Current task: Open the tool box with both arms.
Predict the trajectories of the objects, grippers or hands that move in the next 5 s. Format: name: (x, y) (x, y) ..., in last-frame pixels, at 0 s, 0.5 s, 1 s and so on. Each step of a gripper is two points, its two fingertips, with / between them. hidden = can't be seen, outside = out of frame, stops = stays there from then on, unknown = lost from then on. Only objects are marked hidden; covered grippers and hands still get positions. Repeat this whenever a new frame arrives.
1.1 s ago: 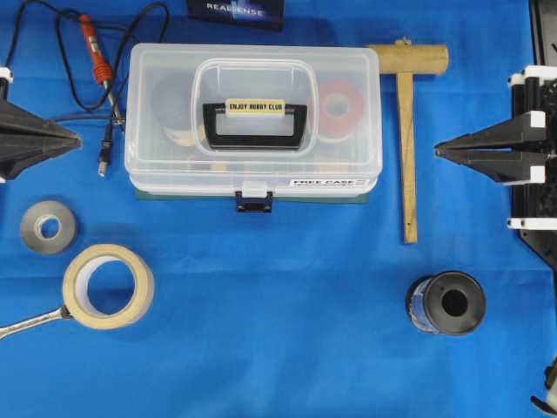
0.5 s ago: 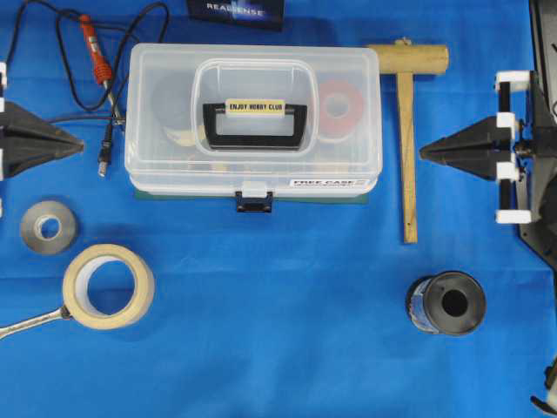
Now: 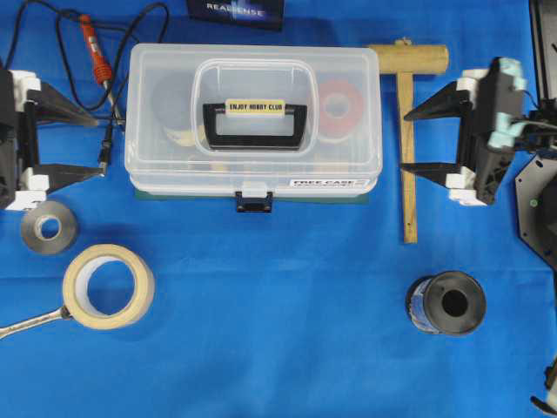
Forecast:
clear plastic tool box: (253, 121) (253, 121) (253, 120) (253, 116) (253, 111) (253, 105) (253, 100) (254, 95) stops
robot's left gripper: (96, 119)/(101, 175) (121, 107)/(128, 163) (125, 106)/(132, 162) (116, 91)/(125, 150) (105, 60)/(120, 119) (96, 27)/(117, 85) outside/(114, 38) outside outside outside outside
robot's right gripper: (402, 170)/(412, 113) (381, 164)/(393, 109) (376, 163)/(387, 107) (378, 153)/(390, 95) (385, 120)/(403, 60) (386, 94)/(408, 35) (390, 51)/outside (384, 18)/outside outside outside outside

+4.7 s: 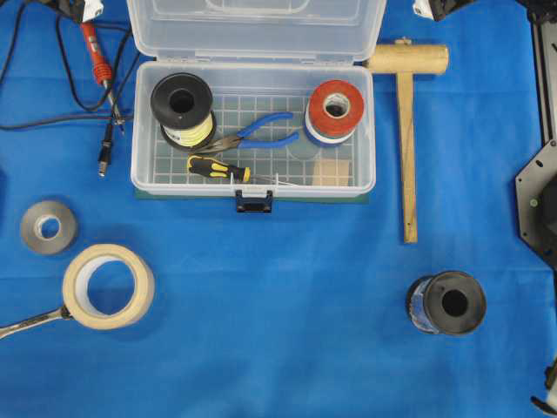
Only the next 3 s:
robot's left gripper: outside outside outside (85, 67)/(98, 127) (85, 122)/(83, 186) (63, 129)/(61, 191) (63, 130)/(62, 192)
robot's right gripper: outside outside outside (386, 133)/(402, 73) (395, 187)/(399, 123) (443, 196)/(446, 135) (438, 199)/(441, 140)

